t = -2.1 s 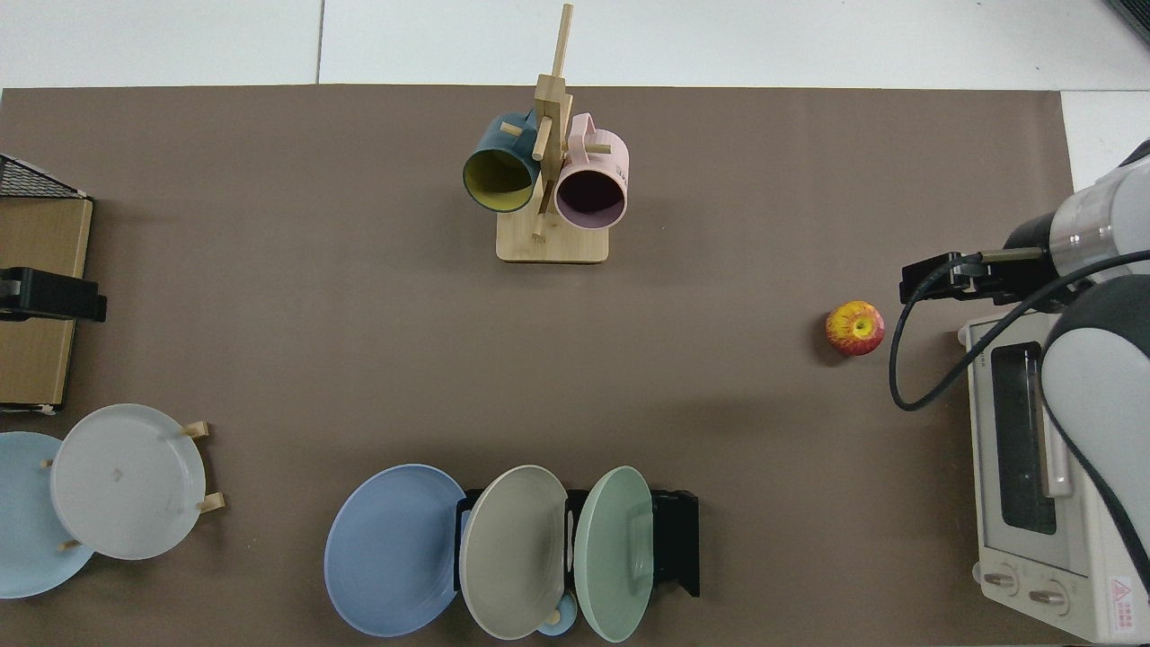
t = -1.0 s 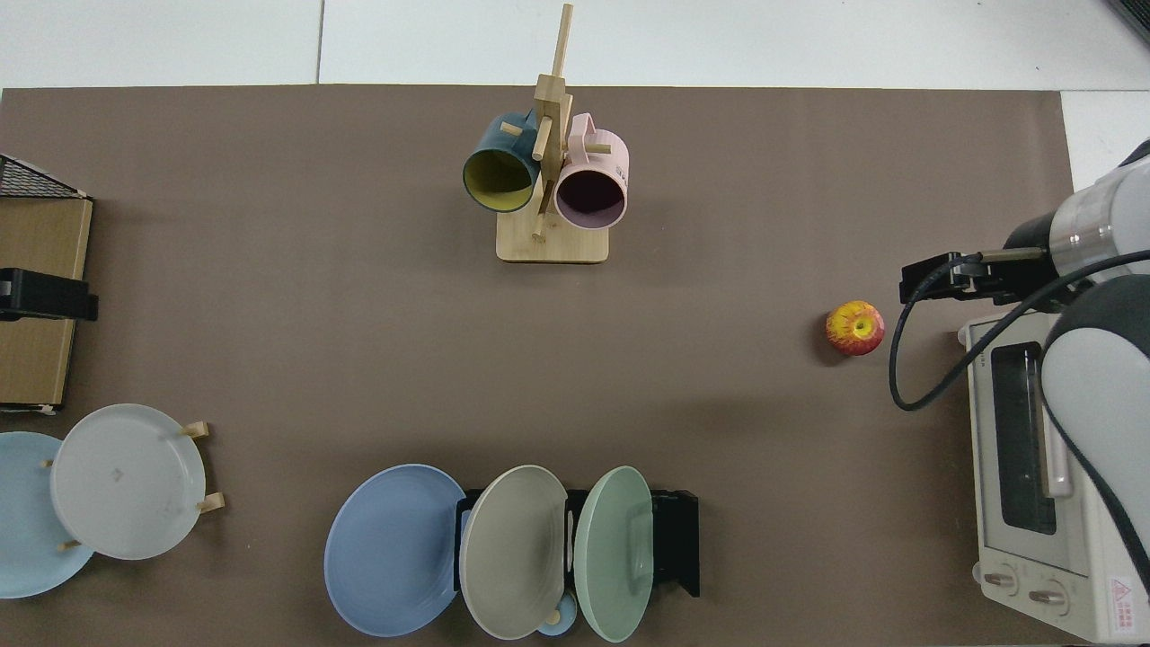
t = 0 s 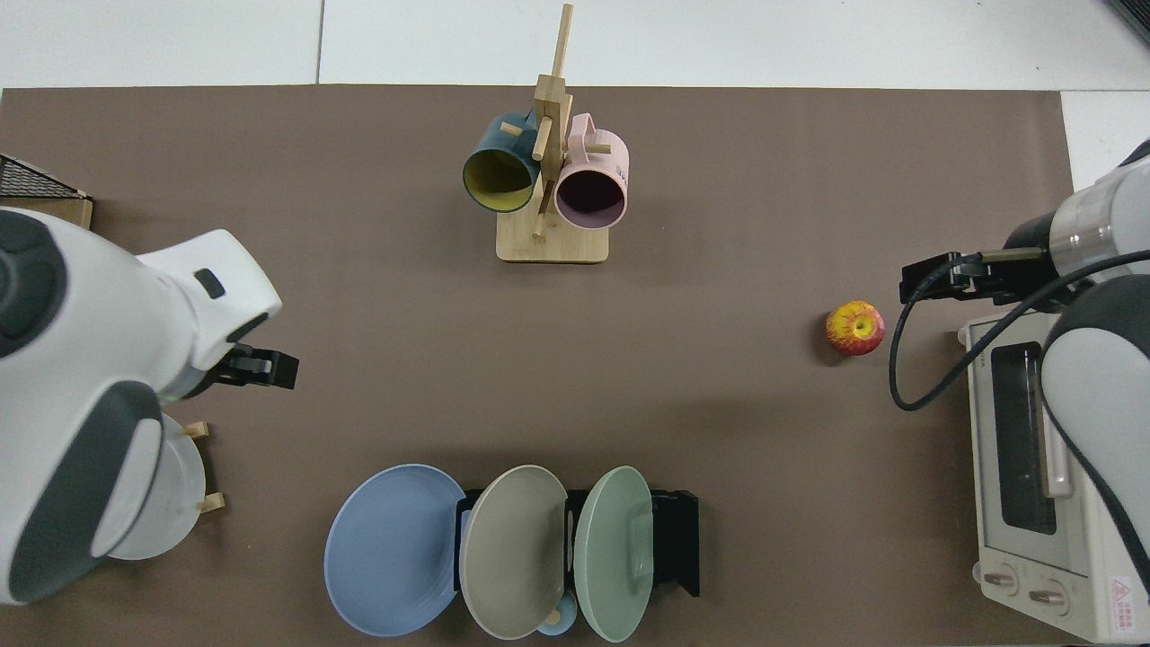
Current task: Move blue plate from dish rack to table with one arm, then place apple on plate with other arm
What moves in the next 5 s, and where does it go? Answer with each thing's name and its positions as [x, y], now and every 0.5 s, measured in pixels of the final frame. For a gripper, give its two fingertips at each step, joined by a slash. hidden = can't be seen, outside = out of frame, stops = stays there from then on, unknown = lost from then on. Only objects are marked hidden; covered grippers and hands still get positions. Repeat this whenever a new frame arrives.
blue plate: [395, 550] [395, 550] [395, 550] [395, 550] [395, 550] [395, 550] [395, 550] [396, 548] [394, 541] [346, 484] [336, 431]
red-yellow apple: [855, 327] [855, 327] [855, 327] [855, 327] [855, 327] [855, 327] [855, 327] [855, 327] [858, 326] [896, 308] [922, 313]
robot's left gripper: [310, 419]/[215, 405] [331, 488]/[236, 481] [369, 507]/[282, 506] [367, 521]/[283, 519] [377, 535]/[297, 530] [367, 535]/[309, 530] [366, 533]/[316, 528] [350, 528]/[332, 526] [337, 517]/[329, 516] [273, 462]/[264, 462] [287, 387]/[279, 387]
robot's right gripper: [993, 296]/[908, 295] [993, 296]/[908, 295] [975, 304]/[888, 304] [1003, 301]/[916, 298] [962, 312]/[885, 308] [914, 314]/[846, 311] [892, 313]/[829, 312] [884, 323]/[823, 323] [872, 327]/[825, 328] [922, 303]/[869, 304] [950, 306]/[893, 306]

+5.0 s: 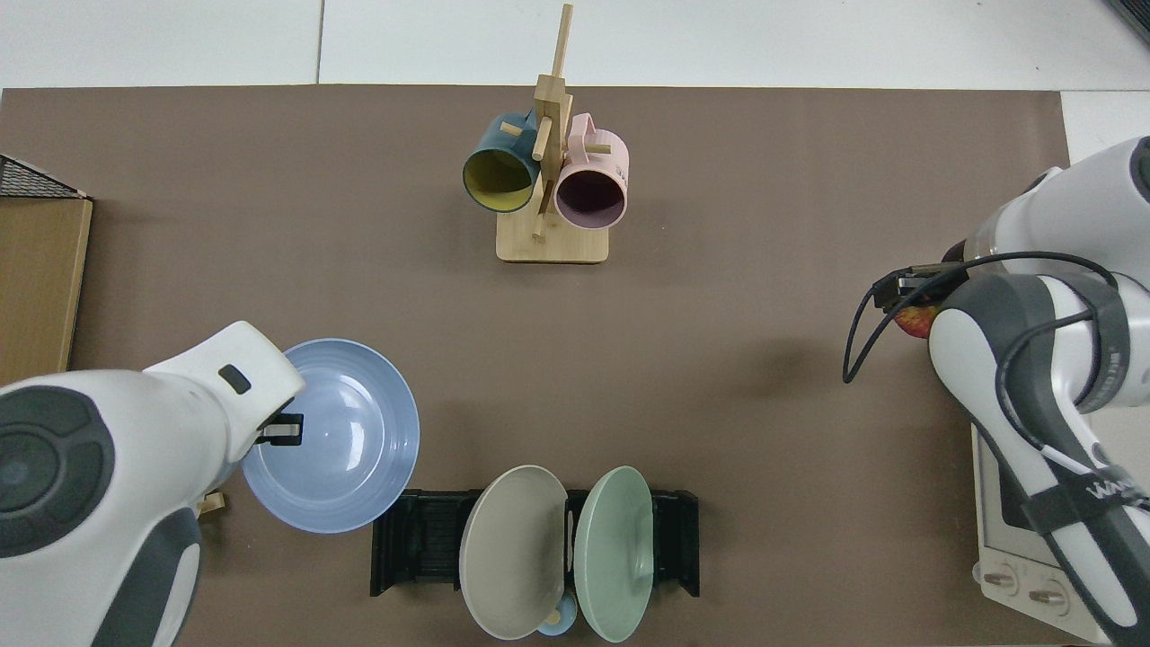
blue plate: [331, 435] [441, 364] [527, 370] [569, 397] stops
red-yellow apple: [922, 313] [925, 313] [920, 313] [896, 315] [873, 315] [869, 317] [852, 319] [805, 328] [744, 343] hidden hidden
robot's left gripper: [283, 389]/[275, 389] [376, 354]/[369, 354] [486, 361]/[480, 361] [510, 384]/[505, 384] [516, 383]/[511, 383] [537, 384]/[489, 382] [493, 369]/[439, 368] [449, 344]/[390, 347] [395, 335]/[330, 343] [315, 303]/[220, 305] [93, 279]/outside
robot's right gripper: [950, 306]/[893, 306] [950, 306]/[892, 307] [947, 306]/[889, 307] [918, 308]/[860, 308] [900, 310]/[842, 310] [899, 311]/[842, 310] [879, 314]/[820, 312] [827, 326]/[768, 321] [740, 342]/[682, 333] [637, 367]/[584, 356] [616, 389]/[567, 378]

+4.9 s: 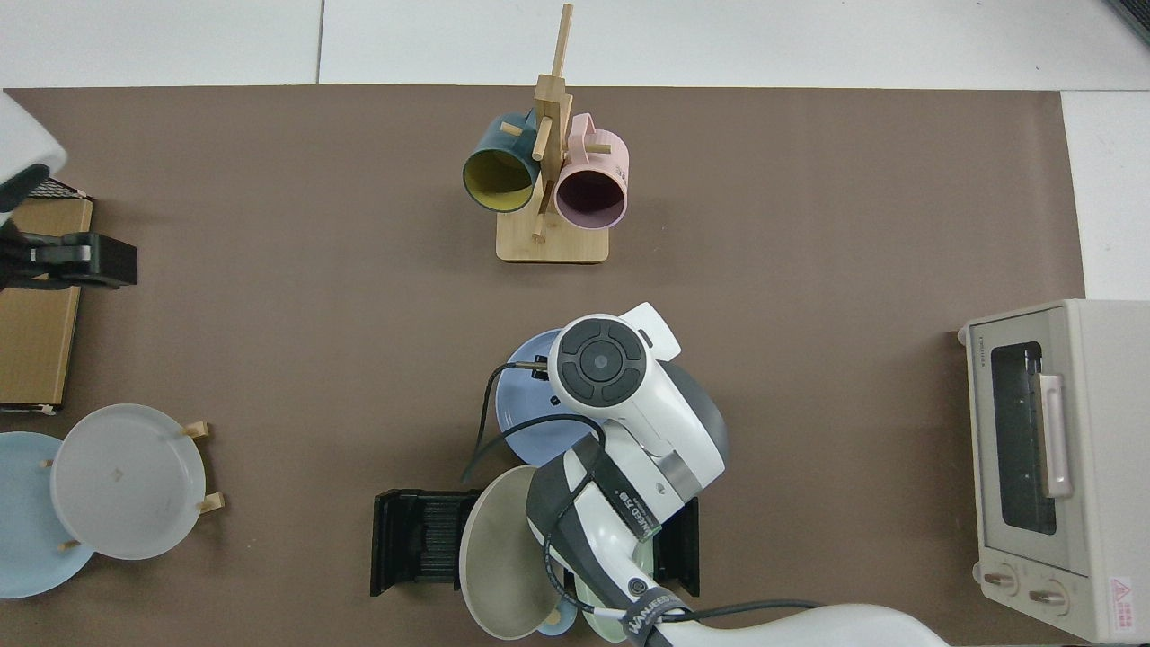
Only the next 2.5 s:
robot's left gripper: [114, 278]/outside outside outside [13, 337]/outside [65, 348]/outside [119, 330]/[32, 324]
robot's right gripper: [618, 386]/[569, 376] [604, 406]/[555, 396] [609, 415]/[546, 404] [675, 358]/[607, 352] [838, 285]/[764, 282] [1007, 284]/[926, 291]

